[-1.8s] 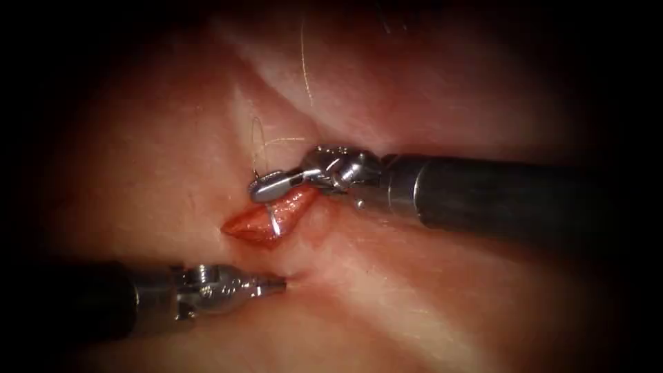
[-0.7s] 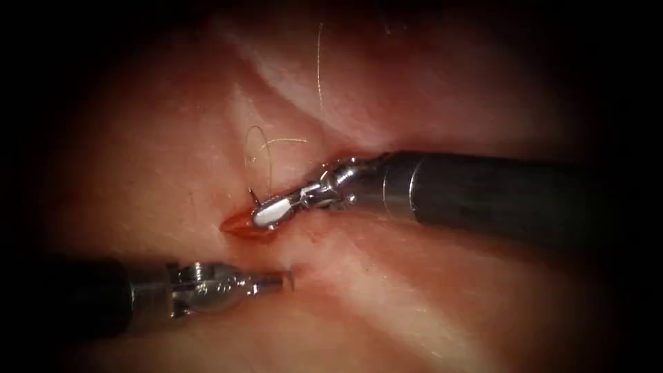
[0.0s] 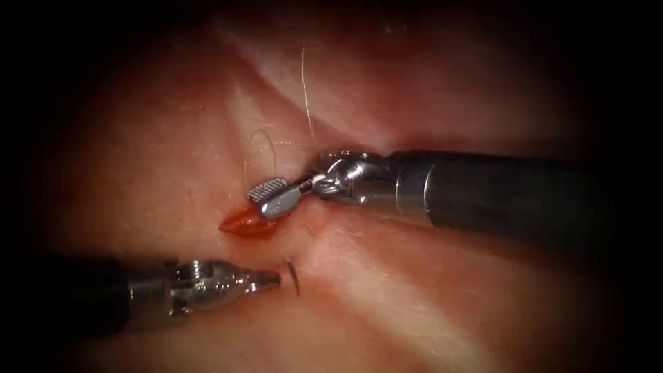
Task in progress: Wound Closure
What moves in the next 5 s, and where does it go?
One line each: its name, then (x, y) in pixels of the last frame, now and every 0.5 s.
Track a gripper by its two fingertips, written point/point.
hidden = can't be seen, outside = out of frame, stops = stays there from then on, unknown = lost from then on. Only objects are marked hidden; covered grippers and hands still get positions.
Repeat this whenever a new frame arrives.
curved suture needle: (279, 242) (276, 233) (272, 224) (272, 222) (272, 221) (272, 231) (286, 262) (303, 290) (295, 264) (250, 196) (223, 162)
thin golden suture thread: (284, 142) (286, 139) (299, 142) (300, 143) (302, 144) (300, 148) (299, 151) (299, 150) (296, 150) (278, 154) (259, 162)
left gripper: (280, 276)/(280, 283) (280, 276)/(280, 283) (277, 255)/(284, 282) (291, 236)/(302, 271) (302, 227)/(314, 263) (309, 235)/(317, 256) (324, 268)/(329, 280) (342, 301)/(345, 315) (336, 275)/(340, 291) (295, 208)/(299, 228) (271, 173)/(276, 195)
right gripper: (250, 195)/(262, 212) (249, 184)/(263, 209) (330, 210)/(351, 242) (342, 240)/(364, 274) (341, 251)/(364, 285) (336, 251)/(359, 285) (335, 250)/(358, 284) (335, 250)/(359, 284) (333, 251)/(356, 286) (326, 247)/(350, 282) (304, 236)/(327, 273)

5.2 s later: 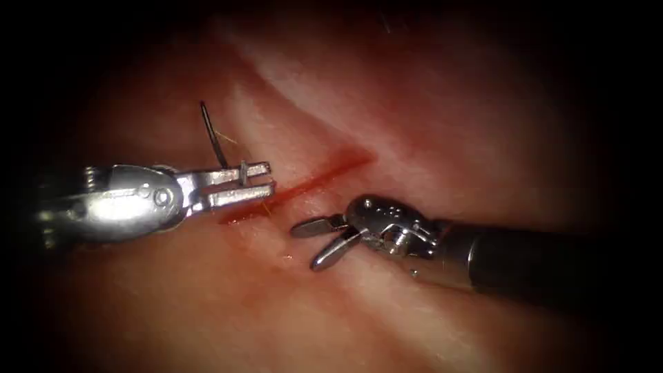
curved suture needle: (220, 155) (189, 145) (165, 138) (166, 144) (173, 161) (187, 189) (151, 186) (137, 183) (135, 183) (141, 184) (168, 201)
thin golden suture thread: (254, 166) (248, 161) (252, 162) (253, 166) (257, 180) (267, 207) (286, 188) (284, 167) (281, 156) (285, 157) (309, 171)
left gripper: (269, 167)/(275, 189) (238, 159)/(243, 181) (213, 155)/(219, 178) (214, 162)/(220, 185) (219, 180)/(225, 202) (226, 211)/(230, 232) (186, 213)/(190, 234) (170, 209)/(174, 230) (168, 208)/(172, 227) (174, 209)/(178, 229) (201, 228)/(206, 249)
right gripper: (291, 231)/(313, 267) (281, 231)/(301, 267) (275, 233)/(292, 269) (274, 244)/(285, 269) (297, 277)/(300, 284) (346, 339)/(350, 347) (345, 328)/(367, 365) (313, 276)/(333, 320) (284, 238)/(296, 275) (268, 228)/(273, 250) (326, 256)/(328, 263)

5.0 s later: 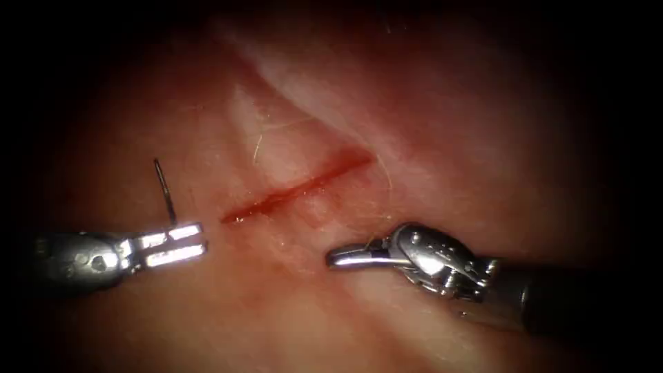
curved suture needle: (168, 201) (189, 218) (171, 207) (160, 200) (173, 206) (184, 212) (191, 219) (153, 246) (195, 240) (215, 223) (241, 196)
thin golden suture thread: (309, 171) (340, 209) (339, 202) (338, 197) (340, 199) (350, 203) (369, 210) (373, 224) (379, 218) (388, 211) (394, 207)
left gripper: (201, 228)/(206, 249) (220, 253)/(223, 273) (201, 242)/(204, 262) (188, 235)/(192, 255) (203, 241)/(207, 261) (214, 248)/(218, 268) (220, 255)/(224, 276) (172, 290)/(174, 312) (218, 285)/(220, 307) (239, 264)/(241, 285) (266, 232)/(267, 251)
right gripper: (326, 256)/(328, 263) (407, 328)/(410, 338) (386, 281)/(394, 311) (361, 242)/(371, 286) (316, 240)/(322, 264) (317, 261)/(320, 272) (387, 318)/(391, 326) (408, 348)/(412, 356) (446, 277)/(455, 328) (496, 232)/(497, 277) (530, 200)/(530, 237)

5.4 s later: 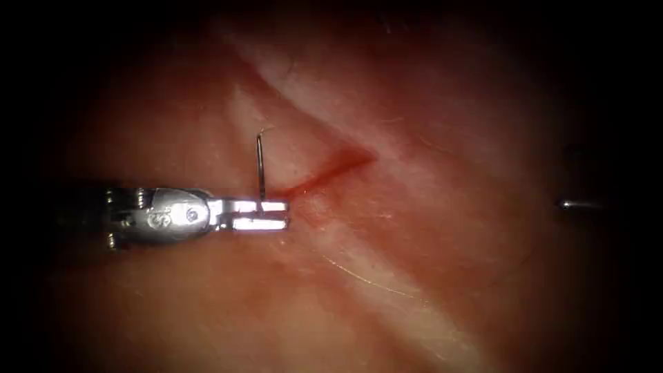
curved suture needle: (262, 174) (234, 180) (235, 194) (235, 197) stops
thin golden suture thread: (399, 203) (381, 207) (378, 212) (378, 216) (381, 219) (388, 224) (388, 223) (388, 225) (388, 226) (392, 233) (399, 238)
left gripper: (288, 206)/(288, 225) (256, 213)/(255, 231) (257, 227)/(257, 245) (258, 230)/(257, 248) (258, 233)/(258, 251) stops
right gripper: (557, 174)/(556, 205) (345, 195)/(331, 246) (312, 223)/(301, 262) (309, 252)/(304, 268) (343, 275)/(340, 284) (409, 308)/(405, 321) (348, 248)/(340, 280) (315, 230)/(304, 273) (304, 260)/(300, 276) (364, 311)/(362, 320) (437, 334)/(435, 342)

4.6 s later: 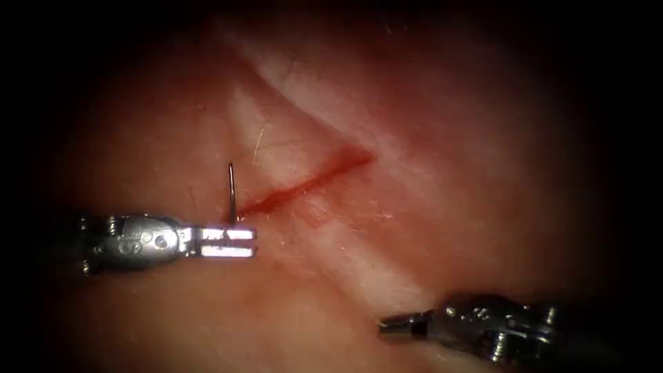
thin golden suture thread: (394, 235) (400, 238) (406, 241) (404, 233) (399, 210) (396, 211) (393, 212) (392, 212) (392, 212) (387, 220) (387, 242)
right gripper: (380, 322)/(378, 332) (452, 337)/(450, 345) (523, 351)/(521, 358) (506, 286)/(508, 335) (432, 207)/(429, 265) (433, 208)/(432, 248) (434, 208)/(435, 230) (399, 207)/(403, 231) (309, 203)/(318, 259) (295, 241)/(297, 250) (322, 319)/(325, 327)

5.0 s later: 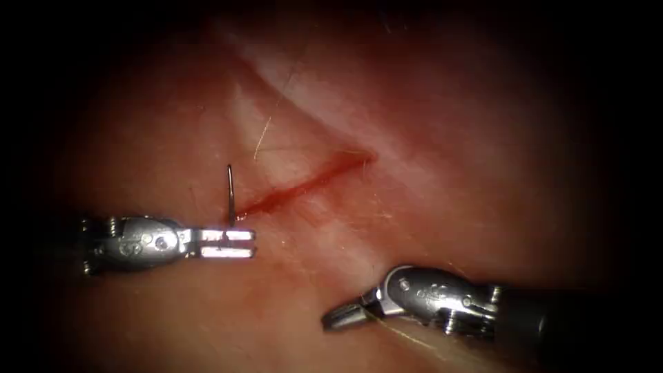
thin golden suture thread: (387, 242) (369, 254) (368, 253) (368, 253) (372, 252) (376, 252) (374, 255) (367, 258) stops
right gripper: (322, 319)/(325, 327) (373, 372)/(377, 372) (365, 296)/(375, 322) (354, 239)/(368, 282) (332, 255)/(341, 284) (309, 272)/(313, 286) (327, 321)/(330, 326) (361, 372)/(366, 372) (364, 354)/(377, 361) (362, 258)/(374, 300) (318, 232)/(328, 281)

